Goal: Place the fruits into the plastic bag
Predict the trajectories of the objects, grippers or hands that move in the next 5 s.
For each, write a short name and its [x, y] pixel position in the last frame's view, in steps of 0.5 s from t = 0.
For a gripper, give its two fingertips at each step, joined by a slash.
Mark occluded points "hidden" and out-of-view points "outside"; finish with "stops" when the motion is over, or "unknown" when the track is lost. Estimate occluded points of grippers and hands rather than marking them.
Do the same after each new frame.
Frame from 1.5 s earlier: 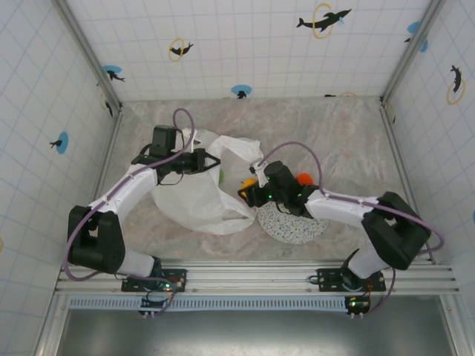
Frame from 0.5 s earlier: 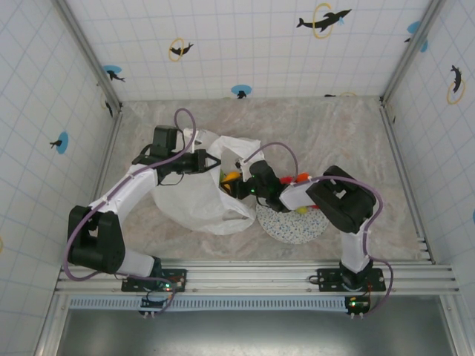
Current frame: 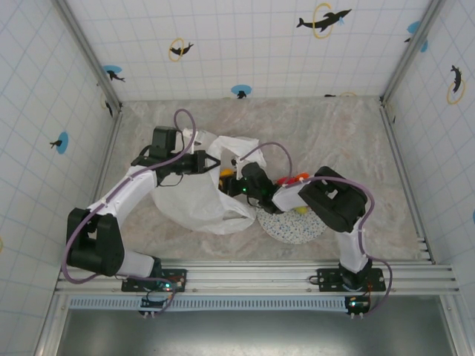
yellow-orange fruit: [226, 177] hidden hidden [230, 177] [236, 178] [238, 174] [224, 165] stops
robot's left gripper: [220, 163]/[220, 163] [224, 164]/[224, 164] [229, 164]/[229, 164] [224, 162]/[224, 162] [223, 162]/[223, 162] [219, 162]/[219, 162] [219, 163]/[219, 163] [221, 168]/[221, 168] stops
robot's right gripper: [215, 179]/[230, 174] [213, 178]/[228, 178] [208, 170]/[224, 173] [212, 179]/[234, 178] [230, 188]/[250, 181] [236, 187]/[253, 178] [242, 187]/[260, 175] [244, 176]/[263, 168] [247, 179]/[264, 174] [282, 181]/[304, 177] [284, 205]/[306, 196]

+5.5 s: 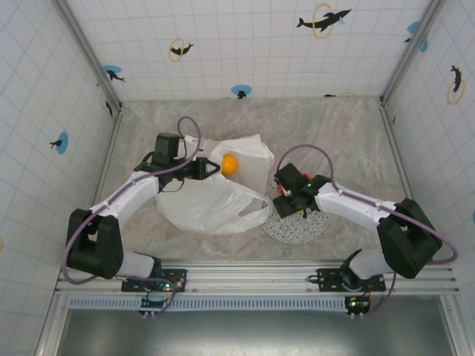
yellow-green pear: [297, 205] [284, 191] [269, 179] [236, 181] [230, 177] hidden hidden [226, 183] stops
robot's right gripper: [280, 208]/[300, 197] [281, 206]/[296, 197] [267, 185]/[281, 177] [233, 192]/[244, 183] [221, 185]/[235, 183] [211, 184]/[230, 183] [231, 180]/[249, 177] [260, 174]/[277, 173] [293, 189]/[321, 183] [303, 201]/[326, 188] [304, 210]/[322, 194]

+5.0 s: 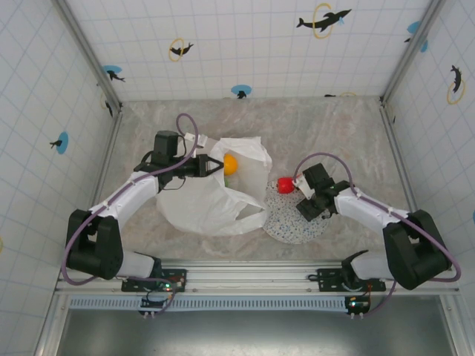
yellow-green pear: [226, 183] [226, 183] [226, 183] [226, 183] [226, 183] hidden hidden hidden hidden hidden [232, 213]
strawberry: hidden [307, 201] [299, 197] [269, 186] [240, 189] [231, 184] hidden hidden hidden hidden hidden
robot's right gripper: [304, 210]/[321, 194] [302, 212]/[314, 201] [298, 203]/[310, 192] [269, 187]/[279, 176] [237, 199]/[244, 188] [223, 193]/[233, 187] [209, 181]/[221, 179] [208, 181]/[224, 179] [216, 179]/[232, 176] [235, 187]/[251, 183] [257, 186]/[274, 180]

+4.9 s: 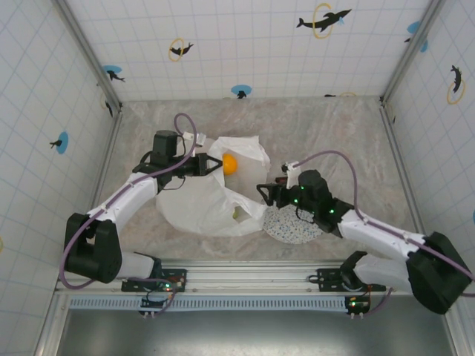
red apple: [286, 185] [286, 185] hidden hidden hidden hidden [277, 185] [239, 184] [229, 180] hidden hidden
robot's right gripper: [258, 186]/[275, 180] [280, 186]/[301, 183] [273, 181]/[293, 176] [272, 183]/[291, 178] [273, 183]/[292, 178] [277, 187]/[292, 183] [268, 185]/[282, 179] [230, 187]/[241, 178] [214, 180]/[226, 178] [209, 179]/[225, 178] [213, 179]/[230, 174]

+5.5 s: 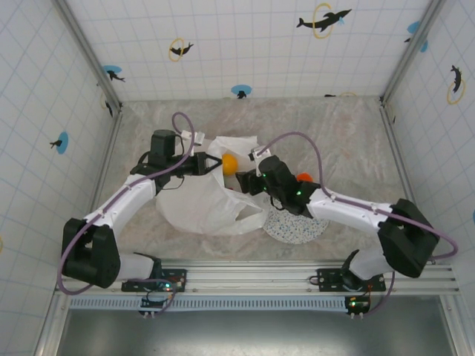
red-orange tangerine: [304, 182] hidden hidden hidden hidden hidden [282, 178] [237, 181] [228, 177] hidden hidden
robot's right gripper: [237, 174]/[257, 166] [254, 174]/[274, 164] [287, 169]/[309, 164] [294, 184]/[317, 181] [293, 186]/[313, 182] [296, 184]/[309, 181] [273, 182]/[283, 177] [234, 185]/[242, 179] [216, 176]/[226, 175] [204, 172]/[219, 172] [208, 177]/[225, 172]

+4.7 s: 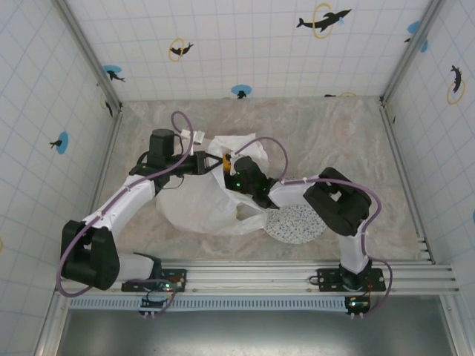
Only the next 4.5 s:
white plastic bag: [213, 187] [213, 186] [213, 188] [213, 188] [213, 188] [213, 188] [214, 185] [218, 172] [222, 156] [217, 152]
yellow-orange fruit: [229, 164] [229, 164] [229, 164] [229, 164] [229, 164] [229, 164] [227, 163] [226, 158] [228, 157] [216, 168]
red apple: hidden hidden hidden hidden hidden hidden hidden hidden [229, 178] [218, 177]
robot's left gripper: [222, 161]/[222, 161] [221, 160]/[221, 160] [220, 161]/[220, 161] [220, 161]/[220, 161] [220, 161]/[220, 161] [221, 161]/[221, 161] [220, 160]/[220, 160] [212, 143]/[212, 143] [196, 133]/[196, 133] [193, 124]/[193, 124]
robot's right gripper: [206, 177]/[223, 175] [218, 181]/[234, 175] [246, 191]/[259, 187] [264, 198]/[276, 198] [257, 194]/[266, 197] [255, 191]/[255, 192] [248, 181]/[248, 181] [249, 170]/[249, 170] [240, 148]/[240, 148] [231, 138]/[231, 138]

